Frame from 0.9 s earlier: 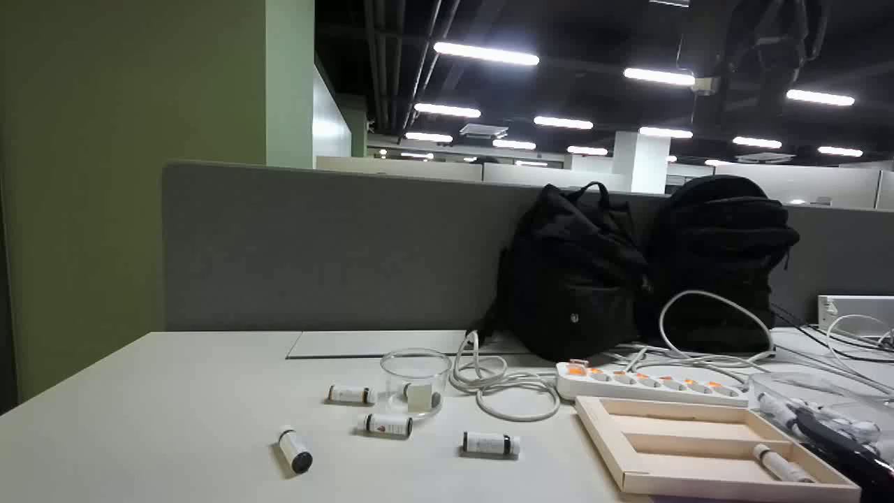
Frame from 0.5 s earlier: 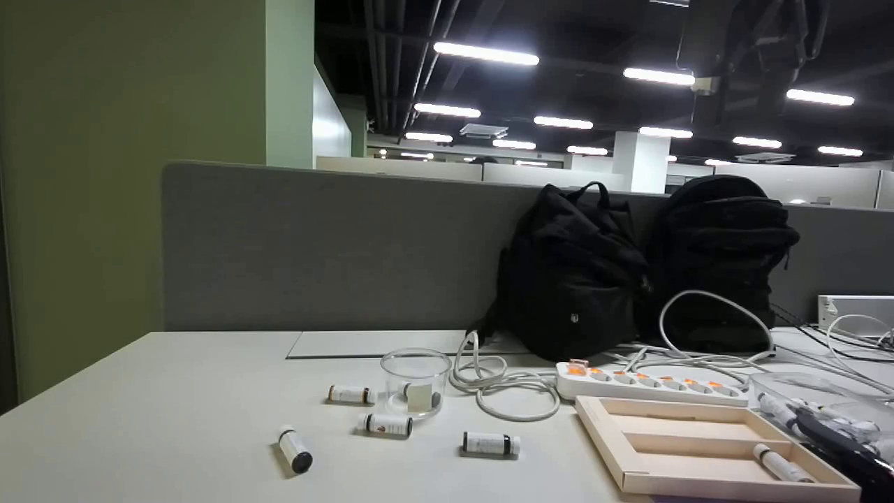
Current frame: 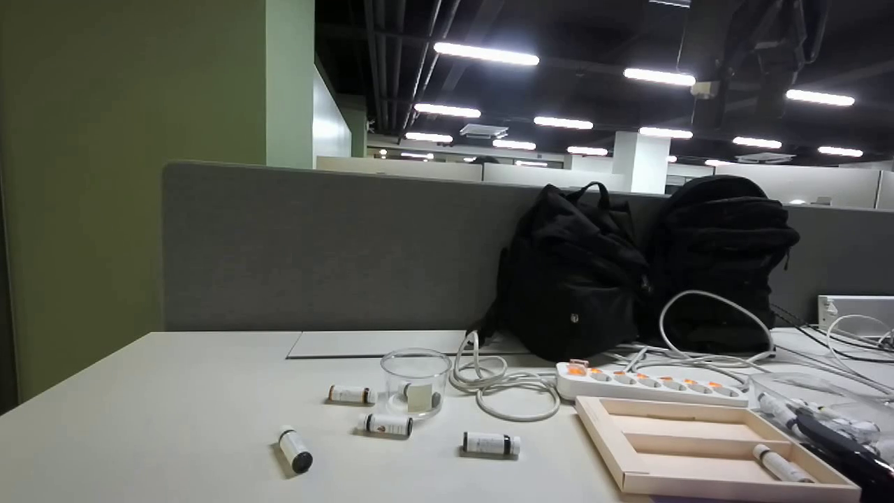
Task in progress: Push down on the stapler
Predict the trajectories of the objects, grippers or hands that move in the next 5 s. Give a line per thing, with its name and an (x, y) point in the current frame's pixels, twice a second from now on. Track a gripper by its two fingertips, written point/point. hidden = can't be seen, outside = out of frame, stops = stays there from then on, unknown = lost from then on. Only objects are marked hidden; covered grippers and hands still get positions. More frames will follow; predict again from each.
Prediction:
black robot gripper: (705, 134)/(770, 131) (722, 185)/(779, 179) (739, 236)/(788, 228) (756, 286)/(797, 276) (778, 324)/(803, 321) (796, 354)/(811, 355) (809, 381)/(818, 385) (816, 403)/(824, 407) (817, 414)/(826, 418) (818, 425)/(827, 430) (822, 434)/(831, 438)

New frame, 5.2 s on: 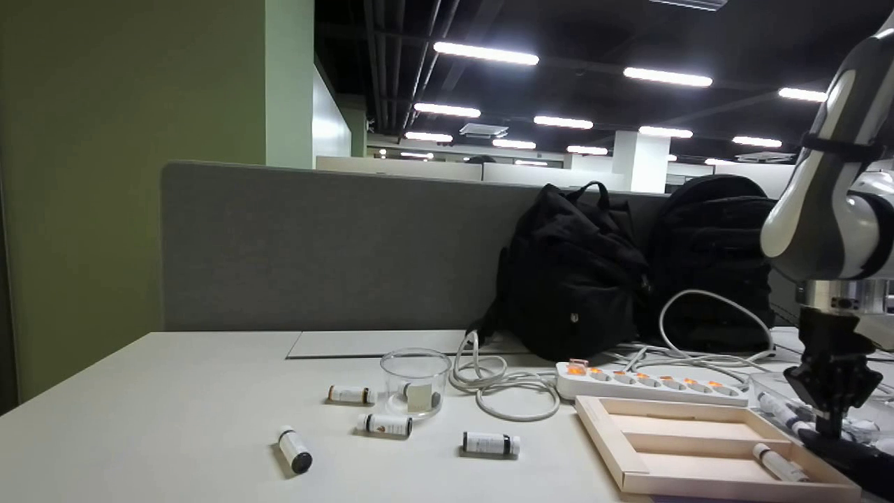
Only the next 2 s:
black robot gripper: (824, 437)/(833, 442) (825, 438)/(834, 443) (819, 419)/(827, 423) (808, 390)/(816, 393) (800, 369)/(809, 372)

